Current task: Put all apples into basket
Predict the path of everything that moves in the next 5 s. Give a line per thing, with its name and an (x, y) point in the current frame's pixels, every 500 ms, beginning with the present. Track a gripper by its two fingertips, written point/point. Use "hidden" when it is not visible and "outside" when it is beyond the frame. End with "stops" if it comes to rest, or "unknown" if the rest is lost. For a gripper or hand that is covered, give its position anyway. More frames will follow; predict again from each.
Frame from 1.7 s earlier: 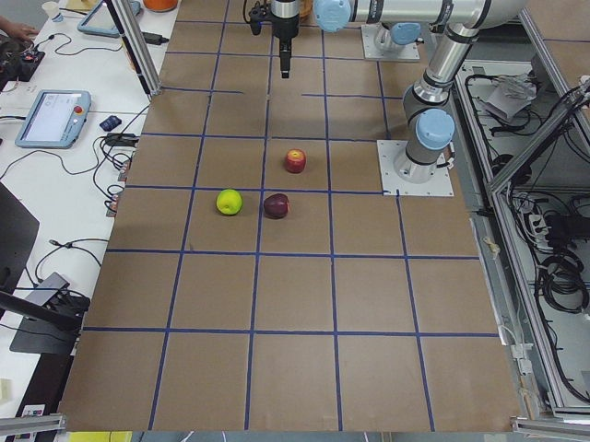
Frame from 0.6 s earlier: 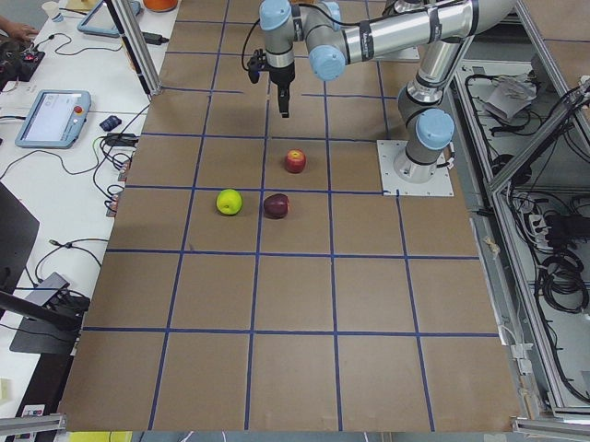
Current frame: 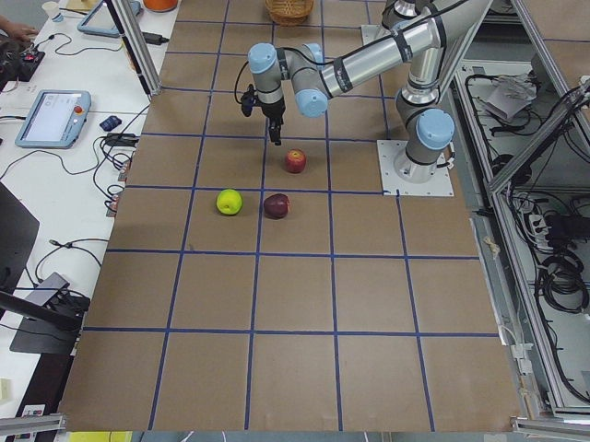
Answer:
red-yellow apple: (295, 161) (295, 161) (295, 161) (292, 154) (284, 137) (277, 121) (277, 109) (276, 96) (276, 87) stops
robot's left gripper: (279, 144)/(281, 125) (280, 154)/(281, 135) (286, 163)/(288, 145) (292, 174)/(292, 156) (291, 169)/(290, 153) (273, 126)/(273, 111) (275, 97)/(274, 83) (269, 95)/(267, 77) (256, 121)/(258, 102) (261, 182)/(266, 160) (276, 209)/(282, 187)
robot's right gripper: outside outside outside outside outside outside outside outside (264, 8)/outside (260, 61)/(263, 48) (268, 86)/(271, 73)

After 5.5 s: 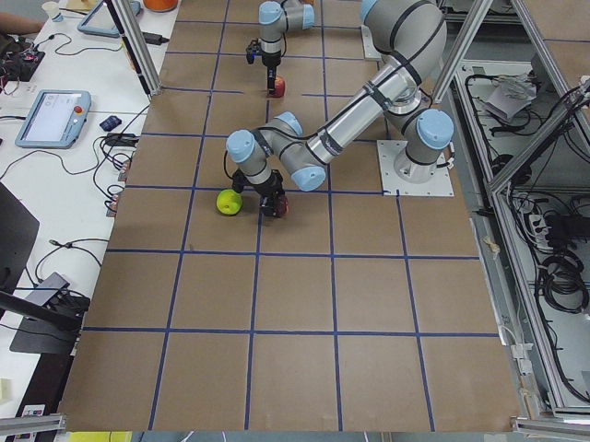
dark red apple: (276, 205) (272, 169) (268, 133) (264, 97) hidden hidden hidden hidden hidden (262, 89) (259, 81)
robot's left gripper: (277, 215)/(283, 194) (270, 205)/(276, 187) (267, 150)/(272, 133) (268, 104)/(268, 90) (267, 95)/(266, 79) (254, 106)/(253, 88) (241, 161)/(246, 141) (217, 190)/(226, 171) (221, 201)/(230, 181) (226, 206)/(233, 186) (226, 208)/(233, 189)
robot's right gripper: (272, 94)/(274, 82) (268, 83)/(269, 73) (266, 19)/(266, 10) outside outside outside outside outside (256, 36)/(257, 24) (254, 80)/(257, 67) (259, 92)/(261, 77)

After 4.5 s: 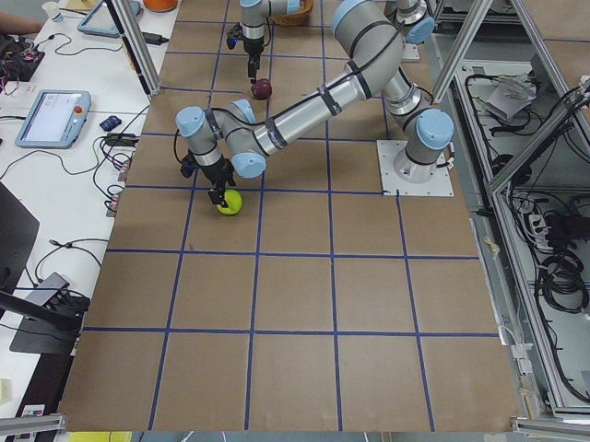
dark red apple: (262, 89) (259, 80) (256, 71) (254, 62) hidden hidden hidden hidden hidden hidden hidden
green apple: (229, 202) (229, 202) (229, 202) (229, 202) (226, 200) (231, 165) (237, 120) (245, 108) (253, 97) (260, 85) (261, 84)
robot's left gripper: (226, 206)/(233, 186) (226, 208)/(233, 189) (226, 208)/(233, 189) (227, 209)/(233, 189) (222, 206)/(230, 187) (221, 186)/(229, 172) (236, 117)/(240, 104) (256, 82)/(253, 68) (263, 86)/(258, 69) (259, 79)/(252, 61) (262, 81)/(258, 60)
robot's right gripper: (254, 82)/(258, 69) (260, 92)/(261, 78) (263, 95)/(262, 83) (253, 62)/(254, 51) (258, 4)/outside outside outside outside outside outside (257, 38)/(262, 27)

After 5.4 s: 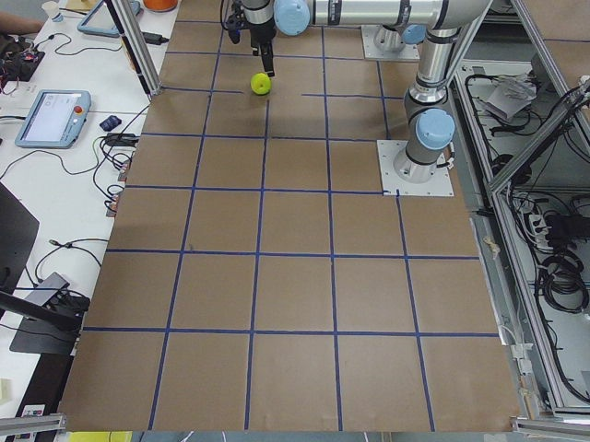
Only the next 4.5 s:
green apple: (261, 84) (257, 72) (254, 60) (251, 50) hidden hidden hidden hidden hidden hidden
robot's right gripper: (257, 71)/(262, 59) (259, 88)/(262, 76) (256, 89)/(259, 78) (253, 43)/(255, 34) (272, 4)/outside outside outside outside outside outside

